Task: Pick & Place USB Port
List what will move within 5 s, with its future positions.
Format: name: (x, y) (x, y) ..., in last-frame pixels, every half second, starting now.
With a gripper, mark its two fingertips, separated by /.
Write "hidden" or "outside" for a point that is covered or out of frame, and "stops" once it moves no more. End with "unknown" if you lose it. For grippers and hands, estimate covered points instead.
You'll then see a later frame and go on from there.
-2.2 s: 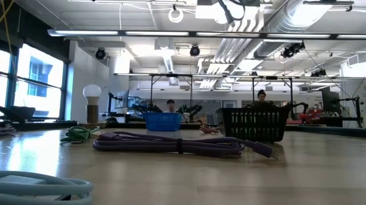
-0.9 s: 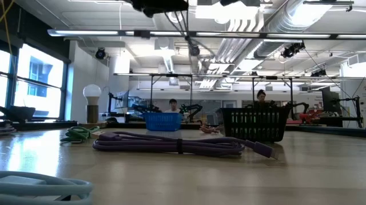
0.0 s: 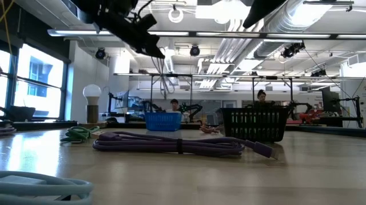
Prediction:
light gray USB cable: (162, 69) (163, 87) (160, 102) (159, 110) stops
green USB cable: (79, 134) (79, 134) (79, 134) (79, 134) (79, 134) (79, 134) (79, 134) (79, 134) (79, 134) (79, 134) (102, 102)
robot's left gripper: (164, 56)/(164, 56) (168, 76)/(168, 76) (167, 91)/(167, 91) (165, 99)/(165, 100) (167, 96)/(171, 98) (166, 51)/(168, 51) (127, 38)/(118, 37) (93, 55)/(69, 53) (86, 92)/(60, 95) (101, 126)/(76, 130) (93, 138)/(91, 139)
robot's right gripper: (246, 28)/(247, 27) (244, 34)/(245, 34) (244, 35)/(245, 34) (243, 34)/(244, 34) (243, 34)/(244, 34) (244, 35)/(245, 35) (246, 35)/(246, 36) (237, 29)/(239, 31) (227, 19)/(229, 23) (230, 14)/(231, 19) (232, 8)/(233, 14)

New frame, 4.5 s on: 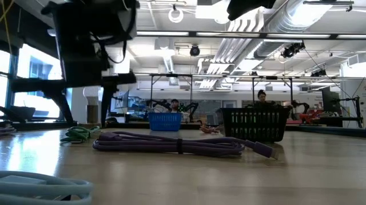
green USB cable: (79, 134) (102, 102) (125, 70) (144, 13) hidden (170, 1) (172, 2) (189, 7) (228, 20) (247, 35) (247, 72)
robot's left gripper: (101, 126)/(76, 130) (93, 138)/(91, 139) (112, 93)/(112, 93) outside outside outside outside outside (170, 16)/(170, 14) (159, 41)/(161, 42) (154, 50)/(154, 54)
robot's right gripper: (230, 14)/(231, 19) (232, 8)/(233, 14) (233, 2)/(233, 8) outside outside outside outside outside (204, 7)/(205, 7) (245, 36)/(245, 36) (241, 70)/(242, 70)

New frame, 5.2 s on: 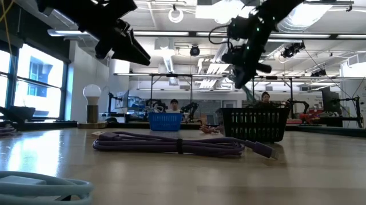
green USB cable: (245, 91) (246, 107) (250, 122) stops
purple USB cable: (3, 131) (3, 131) (3, 131) (3, 131) (3, 131) (3, 131) (3, 131) (3, 131) (3, 131) (6, 131) (21, 133)
robot's left gripper: (150, 57)/(149, 61) (147, 61)/(146, 66) (146, 62)/(146, 66) (86, 56)/(83, 53) (4, 72)/(8, 72) (10, 99)/outside (6, 106)/outside outside outside (1, 132)/outside outside
robot's right gripper: (237, 87)/(238, 88) (239, 105)/(240, 105) (232, 105)/(239, 106) (216, 77)/(222, 83) (207, 65)/(211, 72) (206, 57)/(207, 65) (201, 51)/(204, 59) (202, 48)/(204, 57) (202, 47)/(203, 56) (203, 46)/(203, 55) (204, 41)/(204, 52)

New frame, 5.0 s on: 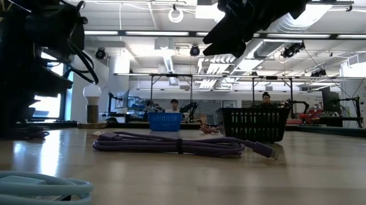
purple USB cable: (21, 133) (117, 79) (170, 8) (186, 8) (195, 10) (207, 18) (231, 31) (237, 56) (243, 81) (247, 91) (237, 109)
robot's left gripper: outside (123, 78)/(123, 78) outside outside outside outside outside (194, 2)/outside (193, 4)/(192, 0) (192, 7)/(191, 3) (190, 13)/(189, 9)
robot's right gripper: (204, 41)/(204, 52) (203, 29)/(201, 41) outside outside outside outside (222, 11)/(222, 11) (224, 51)/(224, 51) (229, 70)/(229, 70) (235, 76)/(237, 78) (241, 81)/(245, 84)

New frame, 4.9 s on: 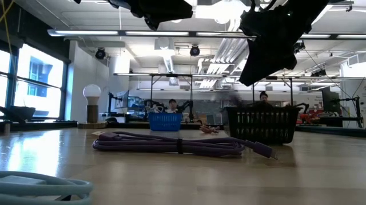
purple USB cable: (237, 107) (236, 116) stops
robot's left gripper: (190, 13)/(189, 9) (186, 16)/(185, 12) (130, 42)/(125, 35) (123, 25)/(117, 15) (144, 91)/(126, 77) (154, 124)/(134, 119) (151, 148)/(132, 149) (147, 148)/(146, 148) (169, 55)/(169, 56) outside outside
robot's right gripper: (241, 82)/(245, 84) (240, 79)/(244, 82) (232, 56)/(235, 62) (233, 45)/(234, 54) (236, 26)/(235, 39) (248, 3)/(244, 21) outside/(251, 5) outside/(251, 5) outside/(247, 2) outside outside

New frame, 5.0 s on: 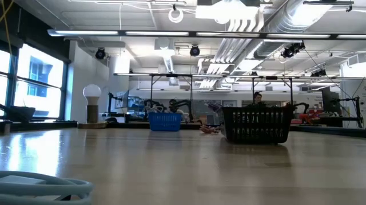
purple USB cable with black tie: hidden hidden hidden hidden (247, 31) (252, 74) (254, 92) (254, 93) (253, 95) (250, 104) (252, 116)
robot's left gripper: outside outside outside outside outside/(148, 6) (129, 15)/(119, 24) (127, 17)/(116, 26) (126, 17)/(115, 26) (125, 18)/(113, 27) (123, 20)/(110, 27) (111, 21)/(95, 33)
robot's right gripper: outside outside outside outside (260, 38)/(261, 39) (252, 79)/(252, 79) (249, 93)/(250, 95) (248, 90)/(252, 97) (248, 91)/(250, 96) (246, 89)/(250, 97) (247, 59)/(250, 75)

